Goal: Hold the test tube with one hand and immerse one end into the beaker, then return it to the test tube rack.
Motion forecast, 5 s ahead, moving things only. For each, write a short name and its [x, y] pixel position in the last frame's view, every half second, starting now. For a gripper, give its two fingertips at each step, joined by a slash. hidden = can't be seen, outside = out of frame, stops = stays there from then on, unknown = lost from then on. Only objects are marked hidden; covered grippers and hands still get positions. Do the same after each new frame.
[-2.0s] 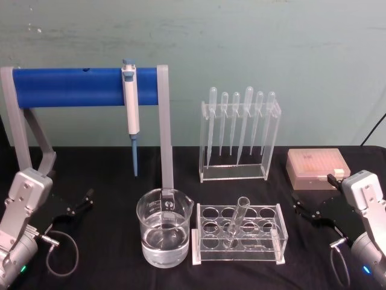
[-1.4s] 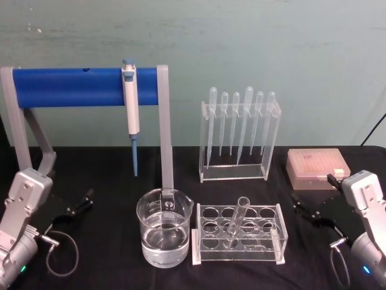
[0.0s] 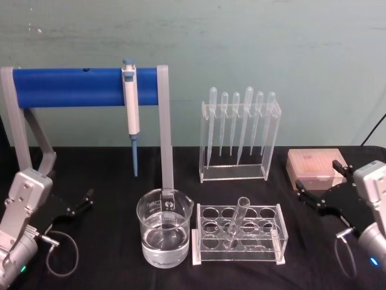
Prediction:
glass test tube: [236, 222] [236, 222] [236, 222] [236, 222] [236, 222] [236, 222] [236, 222] [237, 221] [236, 214] [241, 188] [217, 167]
robot's right gripper: [299, 184]/[334, 165] [293, 208]/[322, 179] [263, 243]/[279, 202] [239, 238]/[253, 199] [227, 233]/[241, 194] [225, 231]/[238, 192] [226, 225]/[236, 197] [230, 217]/[234, 206] [230, 207]/[234, 198] [235, 181]/[238, 172] [220, 151]/[224, 142]

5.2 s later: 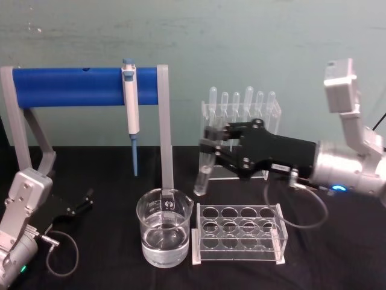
glass test tube: [207, 159] [183, 173] [173, 190] [173, 210] [173, 214] stops
robot's right gripper: [204, 145]/[207, 136] [168, 156]/[171, 146] [164, 188]/[166, 178] [165, 203]/[167, 193] [164, 208]/[166, 198] stops

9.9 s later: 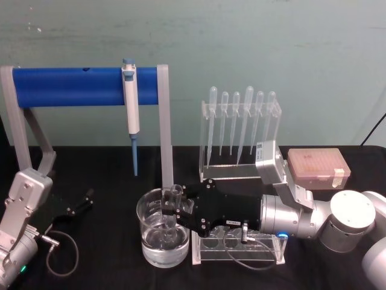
glass test tube: [172, 214] [172, 214] [172, 214] [172, 214] [172, 214] [173, 211] [173, 209] [180, 199] [192, 183] [203, 167] [224, 175]
robot's right gripper: [164, 208]/[166, 198] [164, 208]/[166, 198] [164, 208]/[166, 198] [164, 208]/[166, 198] [164, 208]/[166, 198] [164, 208]/[166, 198] [164, 208]/[167, 198] [162, 186]/[164, 177] [166, 164]/[168, 153] [193, 154]/[196, 144] [226, 168]/[229, 158]

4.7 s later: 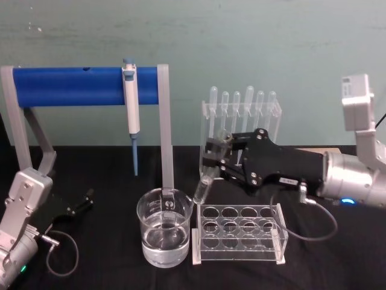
glass test tube: [212, 166] [232, 181] [248, 193] [243, 196] [239, 198] [239, 204] [239, 211] [238, 216] [238, 218] stops
robot's right gripper: [206, 158]/[209, 148] [233, 175]/[236, 165] [242, 185]/[245, 176] [237, 187]/[240, 178] [233, 189]/[236, 180] [233, 200]/[236, 191] [233, 206]/[236, 197] [232, 209]/[235, 201] [229, 214]/[236, 195] [226, 219]/[239, 182] [232, 194]/[249, 152]

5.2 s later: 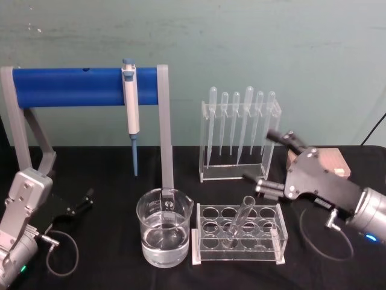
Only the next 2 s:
robot's right gripper: [245, 175]/[268, 136] [274, 172]/[308, 154] [270, 183]/[303, 169] stops

